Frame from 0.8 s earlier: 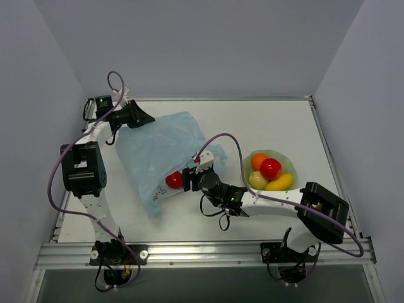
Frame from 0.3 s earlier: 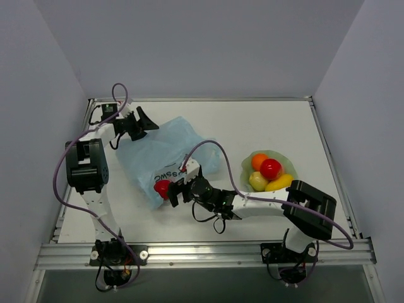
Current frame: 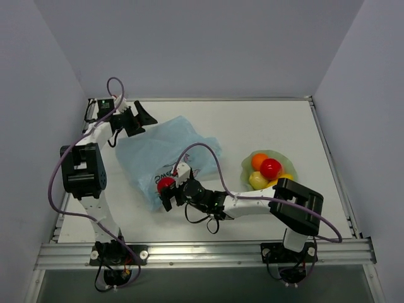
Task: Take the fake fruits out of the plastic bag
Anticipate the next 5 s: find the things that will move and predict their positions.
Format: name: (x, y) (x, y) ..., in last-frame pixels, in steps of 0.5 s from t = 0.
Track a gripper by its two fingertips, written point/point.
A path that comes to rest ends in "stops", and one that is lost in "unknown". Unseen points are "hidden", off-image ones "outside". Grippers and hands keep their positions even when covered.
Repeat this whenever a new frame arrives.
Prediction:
red fake apple: (167, 186) (163, 183) (164, 181) (183, 169) (266, 149) hidden (248, 171) (247, 173) stops
robot's left gripper: (147, 128)/(156, 121) (125, 119)/(140, 112) (119, 167)/(138, 163) (114, 178)/(135, 177) (121, 183)/(140, 187) (118, 183)/(138, 187) (118, 183)/(138, 187) (118, 182)/(138, 186) (118, 182)/(138, 186) (119, 179)/(139, 182) (89, 171)/(114, 174)
robot's right gripper: (159, 197)/(175, 184) (155, 192)/(172, 181) (158, 187)/(169, 181) (178, 173)/(191, 167) (255, 151)/(269, 154) (240, 165)/(254, 165) (241, 170)/(254, 172) (240, 172)/(256, 176) (236, 176)/(257, 179) (234, 158)/(259, 162) (276, 148)/(294, 151)

